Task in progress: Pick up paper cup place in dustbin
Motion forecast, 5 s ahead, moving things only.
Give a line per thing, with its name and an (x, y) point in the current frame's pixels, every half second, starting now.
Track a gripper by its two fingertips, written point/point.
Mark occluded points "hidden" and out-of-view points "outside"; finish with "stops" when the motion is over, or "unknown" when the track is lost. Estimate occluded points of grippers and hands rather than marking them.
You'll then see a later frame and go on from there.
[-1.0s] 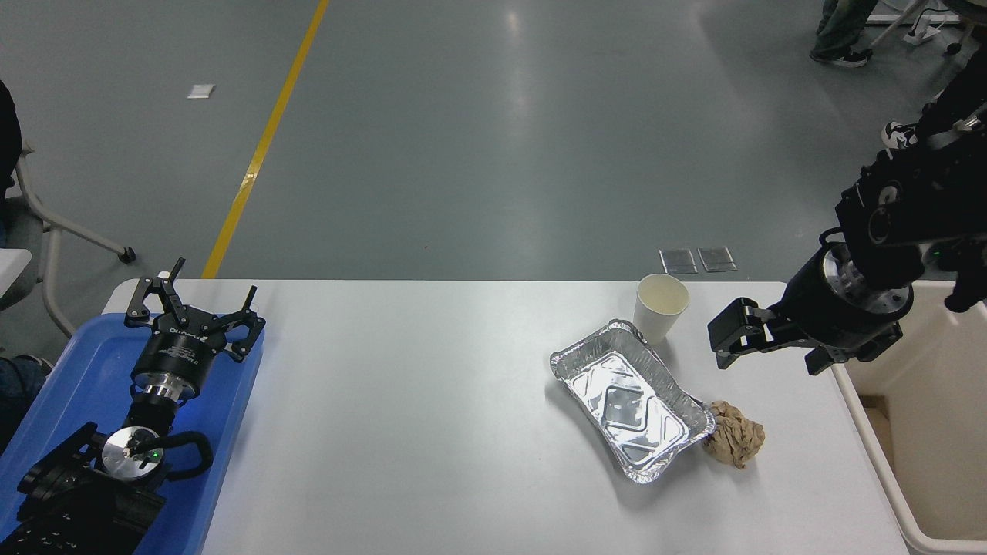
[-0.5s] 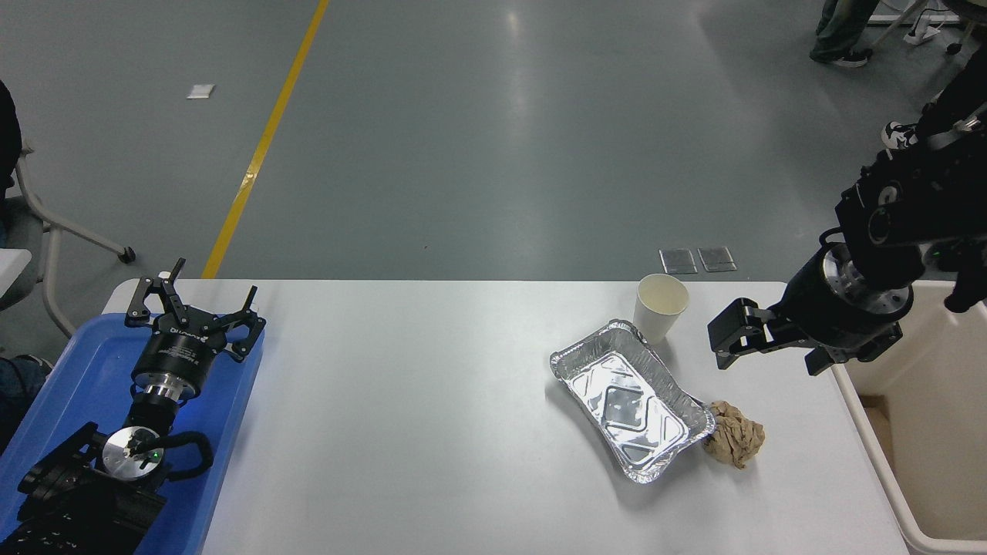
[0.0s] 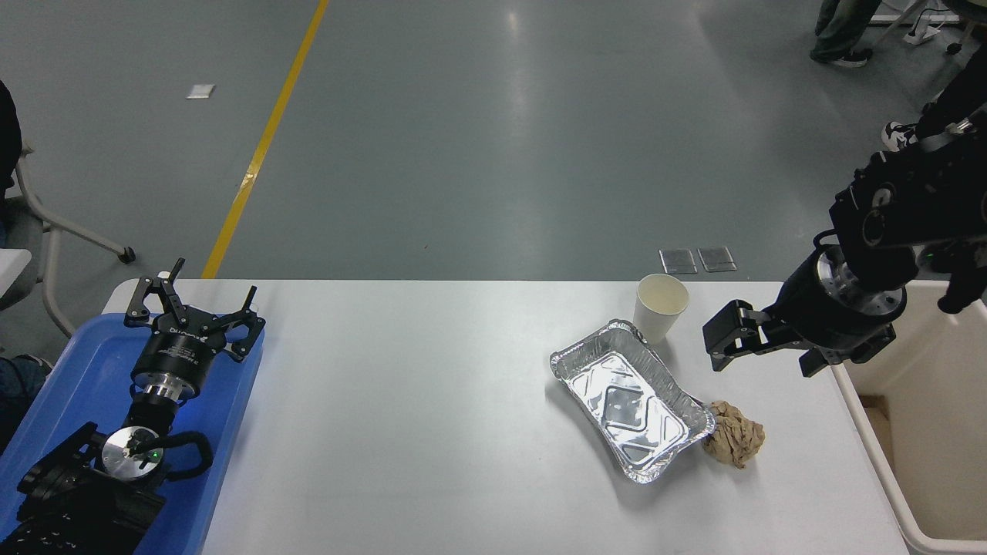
white paper cup: (660, 307) (660, 307) (660, 307) (660, 307) (658, 307) (665, 310) (669, 308) (678, 275) (735, 227) (815, 203) hidden
robot's right gripper: (723, 364)/(805, 368) (716, 341)/(792, 344) (708, 273)/(773, 271) (678, 257)/(736, 262) (674, 287)/(725, 297) (693, 306)/(706, 309) (697, 308)/(697, 308) (695, 275)/(695, 275) (754, 201)/(754, 201) (830, 174)/(830, 174) outside

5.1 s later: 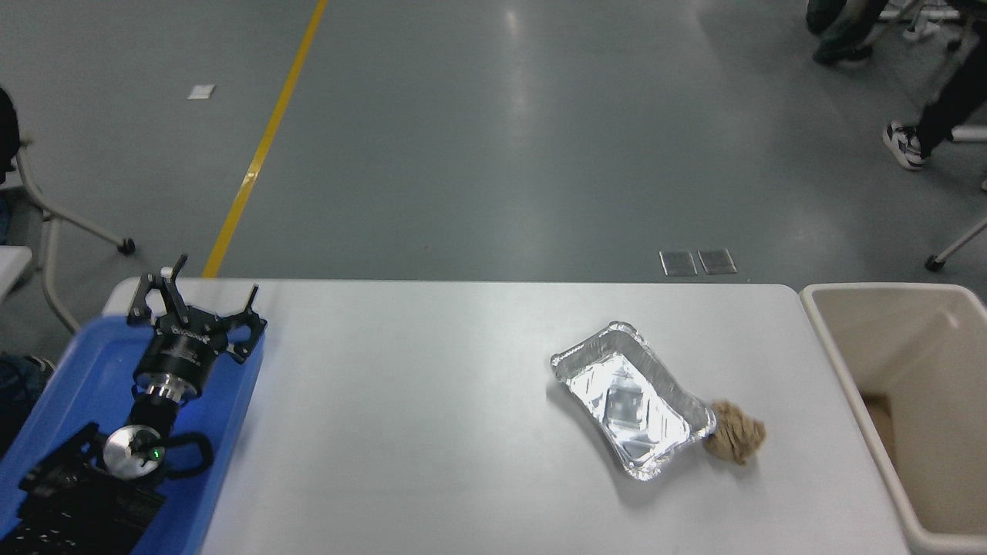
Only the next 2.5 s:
robot's right gripper: outside outside (953, 416)/outside (944, 373)/outside (865, 322)/(941, 340) (772, 349)/(854, 349)

